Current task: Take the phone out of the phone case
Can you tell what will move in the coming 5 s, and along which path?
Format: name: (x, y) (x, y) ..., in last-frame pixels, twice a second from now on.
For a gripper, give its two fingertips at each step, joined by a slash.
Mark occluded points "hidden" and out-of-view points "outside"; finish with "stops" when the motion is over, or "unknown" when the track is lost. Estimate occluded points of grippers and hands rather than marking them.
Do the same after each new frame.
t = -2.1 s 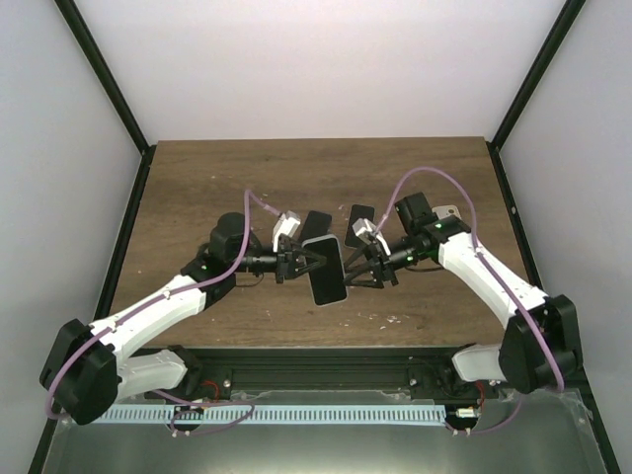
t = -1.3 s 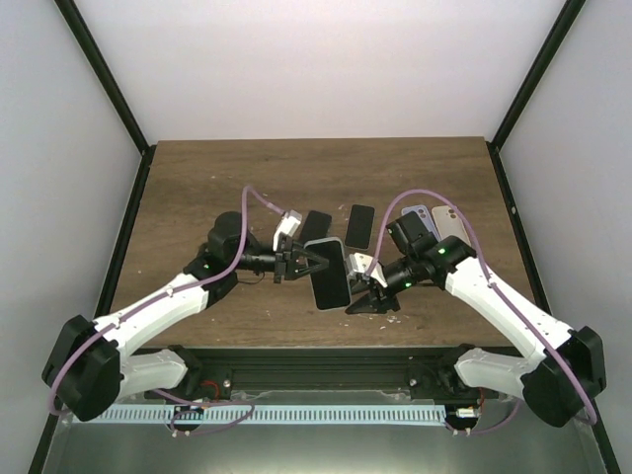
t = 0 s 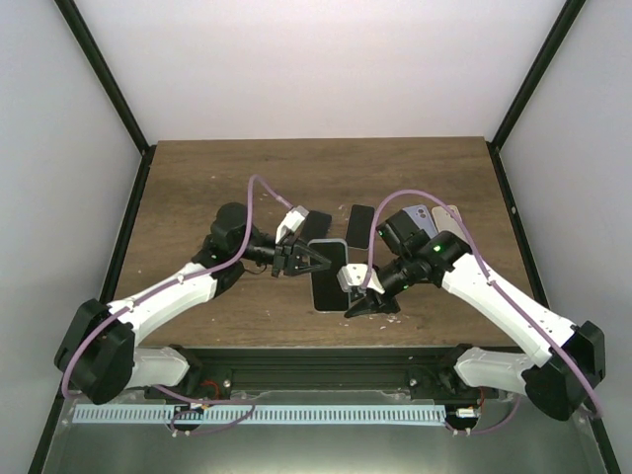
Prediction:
black-screened phone with teal edge: (329, 276) (327, 270) (326, 264) (324, 259) (325, 259) (327, 260) (333, 263) (335, 255) (335, 242) (342, 238) (353, 241)
clear phone case with white ring: (329, 276) (327, 270) (326, 264) (324, 259) (325, 259) (327, 260) (333, 263) (335, 255) (336, 242) (343, 238) (354, 241)
robot's left gripper: (331, 264)/(331, 266) (330, 266)/(329, 266) (330, 260)/(329, 261) (326, 247)/(326, 248) (324, 247)/(324, 249) (329, 252)/(329, 253) (336, 256)/(336, 257) (335, 241)/(341, 246) (298, 244)/(319, 251) (328, 261)/(342, 272) (343, 259)/(357, 271)
robot's right gripper: (345, 315)/(341, 304) (342, 314)/(338, 305) (341, 309)/(337, 299) (339, 291)/(336, 281) (337, 286)/(335, 273) (338, 273)/(337, 259) (341, 274)/(340, 260) (338, 264)/(338, 263) (340, 252)/(341, 251) (349, 249)/(350, 249) (360, 256)/(361, 256)

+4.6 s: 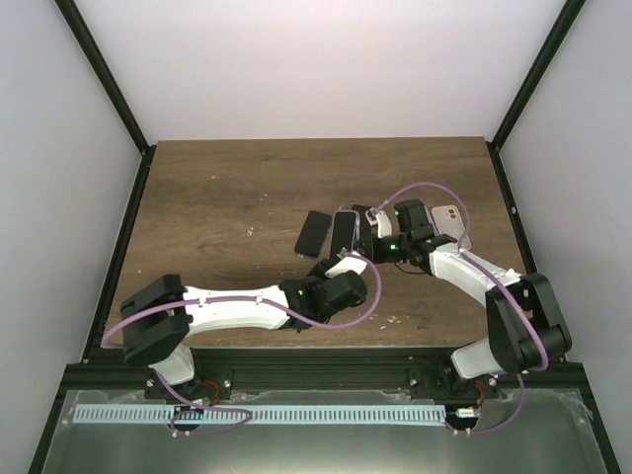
black-screened phone with teal edge: (344, 237) (355, 242) (355, 242) (355, 244) (355, 244) (353, 244) (352, 241) (341, 237) (322, 233) (299, 243) (294, 252)
clear phone case with white ring: (345, 237) (356, 242) (357, 242) (357, 244) (356, 244) (355, 244) (356, 241) (360, 229) (368, 212) (381, 200) (391, 229)
robot's left gripper: (331, 262)/(345, 273) (345, 259)/(359, 271) (350, 256)/(363, 268) (351, 257)/(363, 268) (350, 259)/(361, 270) (348, 260)/(351, 263) (346, 258)/(347, 259) (339, 247)/(341, 248) (311, 255)/(313, 256) (286, 269)/(288, 270) (285, 277)/(287, 277)
robot's right gripper: (349, 250)/(351, 251) (360, 256)/(362, 256) (360, 256)/(361, 257) (360, 258)/(361, 258) (359, 257)/(361, 258) (357, 254)/(358, 255) (357, 253)/(358, 254) (368, 248)/(370, 248) (374, 225)/(376, 224) (384, 208)/(387, 207) (397, 242)/(399, 242)

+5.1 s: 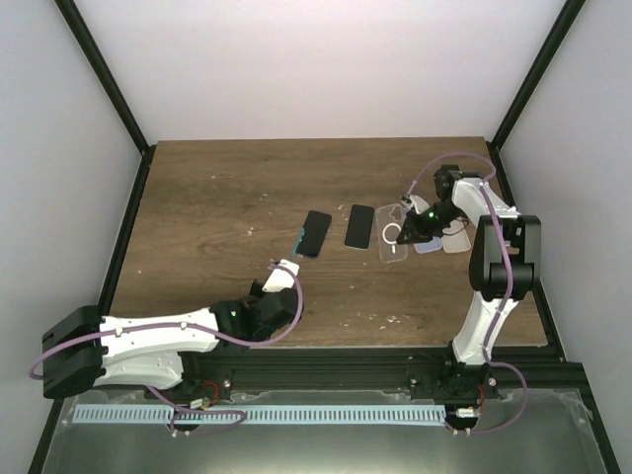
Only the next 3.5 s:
black-screened phone with teal edge: (293, 253) (297, 255) (293, 253) (281, 246) (280, 241) (283, 239) (279, 241) hidden
clear phone case with white ring: (392, 233) (409, 223) (402, 219) (394, 238) (390, 247) stops
robot's left gripper: (285, 277)/(287, 278) (288, 280)/(291, 280) (284, 275)/(286, 276) (265, 260)/(267, 261) (282, 257)/(284, 258) (276, 258)/(287, 264) (278, 254)/(297, 262) (250, 208)/(283, 214)
robot's right gripper: (398, 242)/(400, 243) (416, 232)/(418, 232) (410, 229)/(411, 229) (395, 250)/(402, 252) (406, 234)/(417, 235) (403, 237)/(413, 238) (402, 223)/(412, 223) (417, 180)/(443, 171)

